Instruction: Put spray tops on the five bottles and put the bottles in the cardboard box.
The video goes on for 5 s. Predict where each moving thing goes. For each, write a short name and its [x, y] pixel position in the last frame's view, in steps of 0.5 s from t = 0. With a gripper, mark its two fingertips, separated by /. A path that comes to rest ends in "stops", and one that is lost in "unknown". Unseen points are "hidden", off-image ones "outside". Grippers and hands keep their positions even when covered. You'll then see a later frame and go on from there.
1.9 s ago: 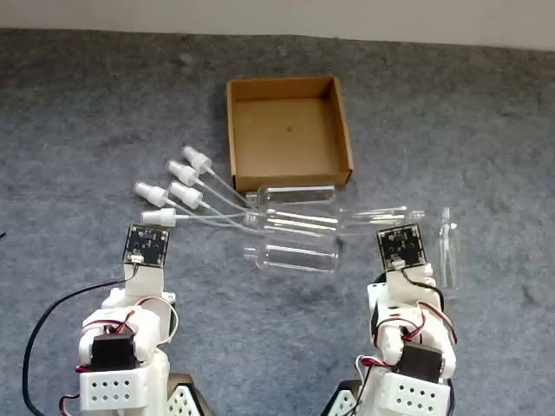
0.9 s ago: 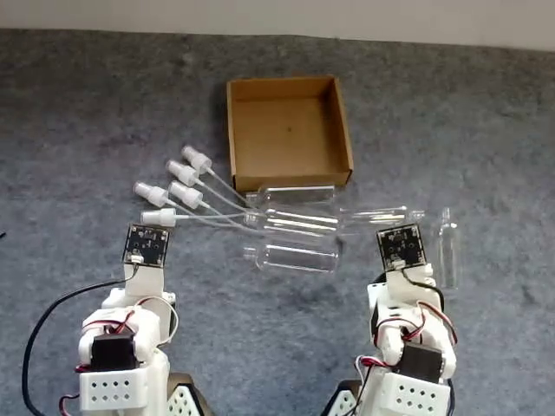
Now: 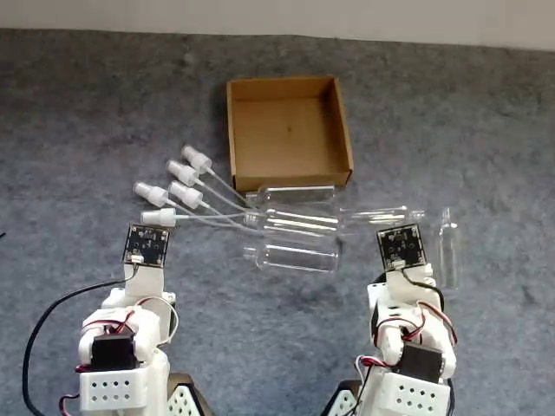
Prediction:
left gripper: [146, 293]/[154, 294] [148, 292]/[157, 293] [121, 263]/[133, 266] [121, 247]/[146, 254] [121, 232]/[160, 241] [131, 225]/[168, 222] [137, 225]/[168, 209] [140, 228]/[162, 204] [140, 230]/[161, 206] [142, 230]/[163, 208] [146, 228]/[161, 208]
right gripper: [387, 272]/[396, 270] [387, 272]/[396, 270] [387, 276]/[396, 274] [403, 270]/[417, 270] [420, 264]/[437, 265] [433, 246]/[464, 247] [435, 241]/[475, 240] [430, 243]/[471, 241] [431, 241]/[473, 241] [435, 241]/[476, 244] [434, 241]/[470, 246]

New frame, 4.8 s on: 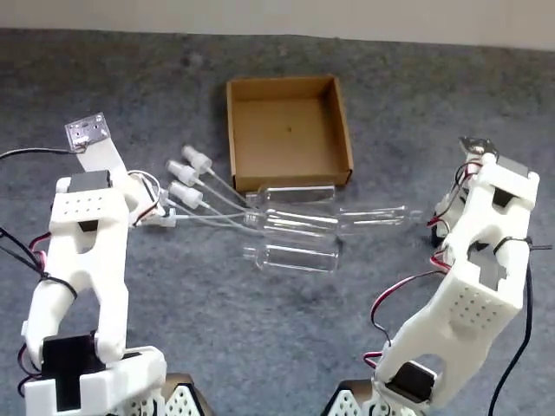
white spray top with tube: [184, 217] [184, 217] [174, 223] [157, 233] [141, 234] [137, 200] [147, 190] [139, 184] [146, 182] [137, 188] [159, 186]
clear plastic bottle: hidden [447, 249] [447, 249] [447, 249] [446, 248] [425, 236] [353, 202] [273, 251] [261, 262] [248, 260] [241, 266]
left gripper: [146, 230]/[163, 208] [146, 225]/[157, 209] [143, 220]/[155, 209] [139, 213]/[153, 209] [134, 200]/[152, 200] [131, 162]/[152, 165] [131, 151]/[157, 150] [102, 159]/[133, 148] [109, 159]/[140, 147] [95, 173]/[127, 159] [122, 169]/[153, 157]
right gripper: [436, 244]/[473, 249] [431, 237]/[466, 242] [429, 234]/[463, 238] [428, 235]/[462, 236] [427, 233]/[462, 232] [410, 214]/[446, 212] [332, 201]/[368, 187] [247, 264]/[280, 234] [239, 280]/[270, 245] [220, 270]/[254, 239] [215, 275]/[247, 245]

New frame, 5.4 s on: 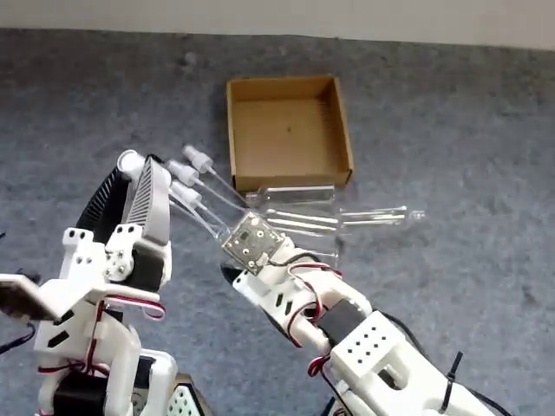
white spray top with tube: [159, 186] [180, 193] [202, 200] [241, 209] [249, 209] [250, 211] [251, 211] [259, 205] [263, 183] [243, 150] [230, 127]
clear plastic bottle: [250, 258] [253, 256] [256, 255] [272, 243] [277, 242] [276, 243] [276, 243] [282, 239] [282, 222] [261, 193] [247, 174]
left gripper: [121, 168]/[153, 156] [145, 174]/[176, 163] [168, 180]/[200, 170] [207, 191]/[238, 188] [212, 187]/[251, 193] [193, 185]/[239, 193] [181, 177]/[228, 185] [187, 171]/[232, 177] [189, 176]/[235, 185] [191, 190]/[244, 207] [197, 201]/[255, 226]
right gripper: [222, 266]/[256, 236] [224, 263]/[259, 234] [226, 260]/[263, 231] [238, 244]/[277, 216] [239, 243]/[275, 210] [234, 240]/[271, 208] [231, 239]/[270, 207] [242, 235]/[281, 206] [249, 218]/[291, 197] [232, 195]/[275, 176] [221, 179]/[265, 162]

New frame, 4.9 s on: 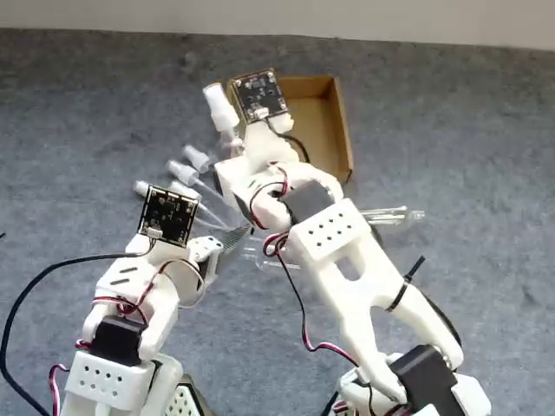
white spray top with tube: [227, 124] [240, 136] [255, 117] [251, 73] [237, 63] [258, 68] [259, 66] [253, 64] [253, 67] [260, 74] [261, 74]
clear plastic bottle: [245, 171] [254, 181] [263, 160] [261, 114] [251, 100] [262, 104] stops
left gripper: [193, 201]/[251, 224] [207, 201]/[263, 231] [203, 201]/[259, 228] [189, 202]/[245, 221] [180, 199]/[237, 217] stops
right gripper: [219, 176]/[263, 159] [226, 183]/[273, 168] [235, 159]/[282, 149] [238, 116]/[279, 105] [232, 104]/[269, 91] [245, 106]/[280, 100] [245, 106]/[280, 100] [242, 105]/[277, 97] [240, 103]/[279, 95] [238, 98]/[285, 89] [238, 78]/[290, 73]

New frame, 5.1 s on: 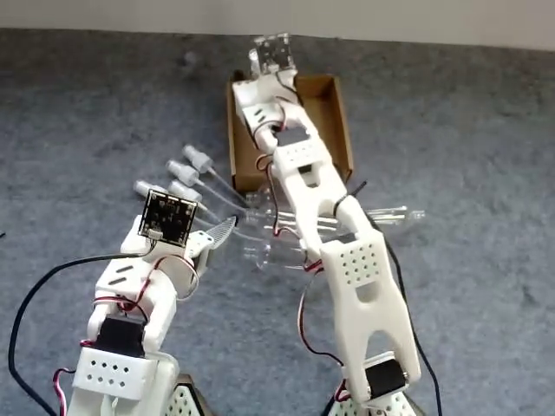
clear plastic bottle: [378, 218] [378, 218] [378, 218] [378, 218] [378, 218] [378, 218] [378, 218] [378, 218] [379, 220] [389, 221] [403, 220]
left gripper: [180, 199]/[237, 217] [180, 199]/[237, 217] [181, 201]/[238, 218] [173, 204]/[229, 218] [147, 247]/[203, 260] [151, 271]/[206, 284] stops
right gripper: [238, 75]/[290, 69] [238, 22]/[296, 22] [255, 48]/[314, 39] [315, 132]/[374, 123] [365, 203]/[414, 182] [388, 234]/[422, 202] [382, 232]/[402, 194] [375, 239]/[390, 199] [391, 238]/[408, 202] [427, 245]/[450, 215] [455, 245]/[485, 231]

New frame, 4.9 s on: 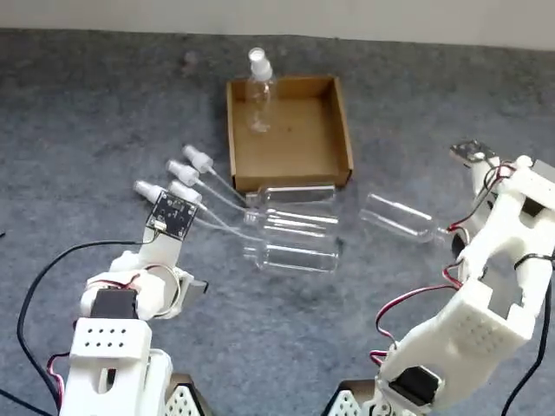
clear plastic bottle: [403, 220] [403, 220] [403, 220] [413, 227] [423, 234] [440, 240] hidden hidden hidden hidden [415, 241]
right gripper: [459, 253]/[487, 229] [441, 211]/[478, 238] [420, 192]/[430, 236] [417, 201]/[438, 234] [415, 211]/[446, 231] [423, 211]/[465, 222] [425, 225]/[467, 218] [435, 226]/[476, 224] [420, 235]/[458, 224] [405, 244]/[440, 225] [389, 253]/[421, 226]

